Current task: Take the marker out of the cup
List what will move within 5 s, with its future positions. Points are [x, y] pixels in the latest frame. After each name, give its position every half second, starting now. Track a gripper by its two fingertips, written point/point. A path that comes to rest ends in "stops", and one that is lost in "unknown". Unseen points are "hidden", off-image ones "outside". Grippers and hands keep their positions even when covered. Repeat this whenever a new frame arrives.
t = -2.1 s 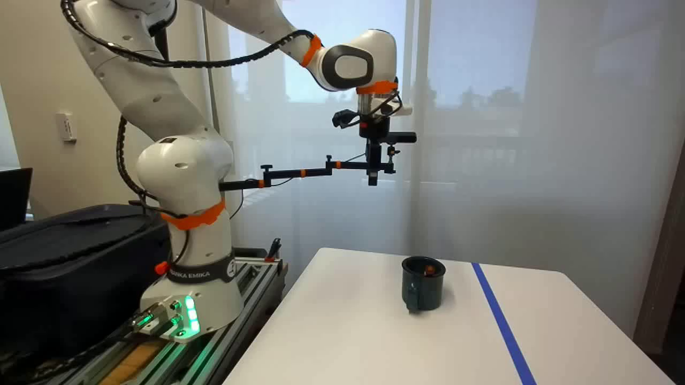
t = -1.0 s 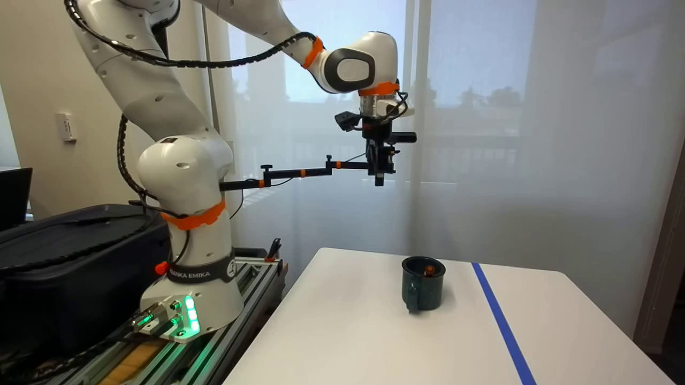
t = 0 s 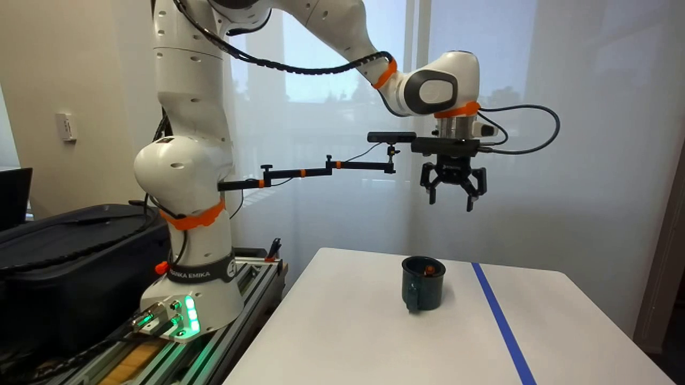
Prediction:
gripper: [469, 212]/[434, 205] [483, 226]/[444, 222] [481, 234]/[441, 232] [456, 251]/[417, 247] [437, 255]/[400, 250] [437, 256]/[408, 253] [434, 261]/[417, 259] [445, 268]/[425, 266] [448, 274]/[426, 271] [453, 271]/[427, 268] [460, 259]/[436, 257]

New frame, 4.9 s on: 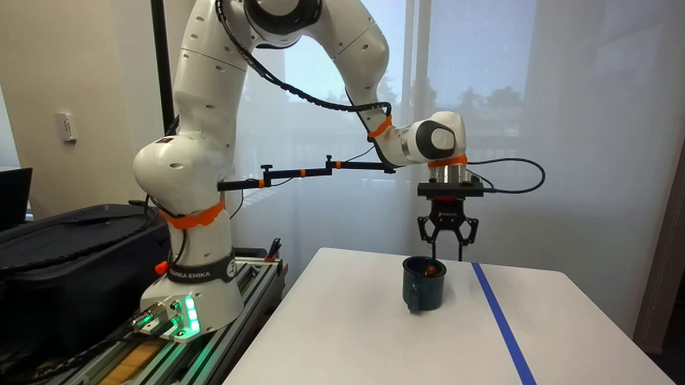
gripper: [460, 261]/[436, 259] [457, 251]/[431, 250] [442, 255]/[416, 253] [436, 258]/[413, 256] [435, 262]/[413, 260] [441, 267]/[419, 264] [446, 268]/[427, 266] [446, 268]/[426, 265] [446, 267]/[425, 264] [439, 270]/[417, 267] [426, 272]/[415, 270]

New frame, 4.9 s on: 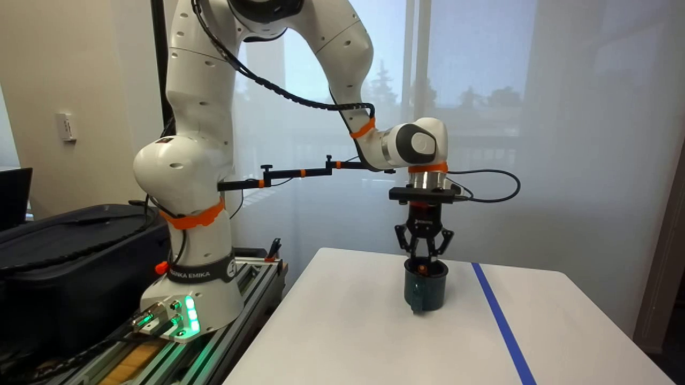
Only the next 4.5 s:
marker with orange cap: [426, 282] [426, 278] [427, 245] [458, 233] [459, 271] [451, 309] [448, 325] stops
gripper: [430, 271]/[413, 269] [425, 269]/[418, 268] [428, 239]/[420, 238] [458, 218]/[449, 218] [449, 269]/[442, 266] [444, 309]/[438, 305] [440, 331]/[431, 324] [455, 295]/[427, 280] [460, 237]/[432, 230] [457, 233]/[431, 226]

